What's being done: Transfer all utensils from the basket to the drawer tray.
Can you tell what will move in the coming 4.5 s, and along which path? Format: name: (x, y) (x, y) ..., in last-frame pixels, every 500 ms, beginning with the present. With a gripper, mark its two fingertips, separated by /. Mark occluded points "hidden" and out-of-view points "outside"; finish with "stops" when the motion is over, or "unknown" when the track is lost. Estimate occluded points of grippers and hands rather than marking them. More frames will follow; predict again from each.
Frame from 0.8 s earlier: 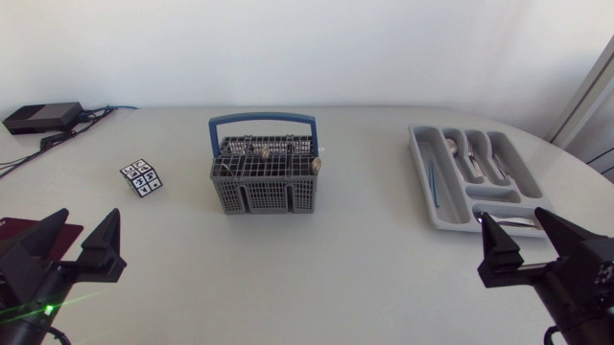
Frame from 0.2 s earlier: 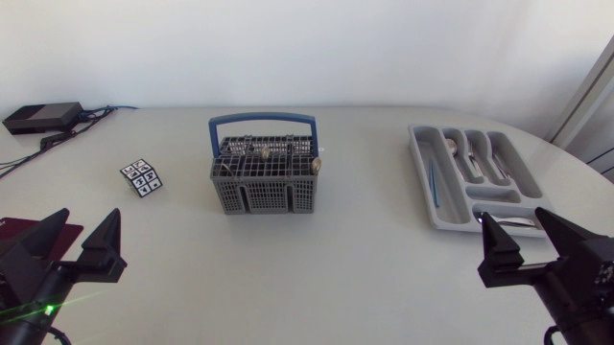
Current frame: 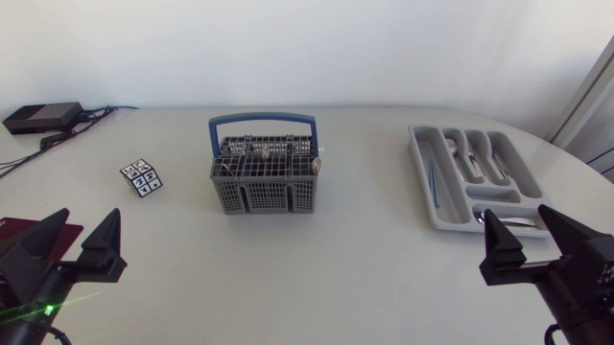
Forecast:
small metal spoon: (314, 177) (314, 177) (314, 177) (314, 177) (314, 177) (314, 177) (314, 173) (315, 167) (317, 157) (328, 142)
robot's left gripper: (67, 208)/(123, 210) (72, 190)/(124, 188) (116, 181)/(162, 181) (148, 175)/(188, 184) (161, 168)/(199, 178) (173, 169)/(209, 180) (177, 169)/(213, 181) stops
robot's right gripper: (482, 212)/(539, 209) (472, 189)/(528, 185) (408, 166)/(455, 162) (350, 176)/(384, 173) (325, 160)/(350, 161) (310, 165)/(322, 165) (310, 170)/(312, 170) (312, 159)/(312, 159) (315, 141)/(316, 141) (319, 125)/(319, 125)

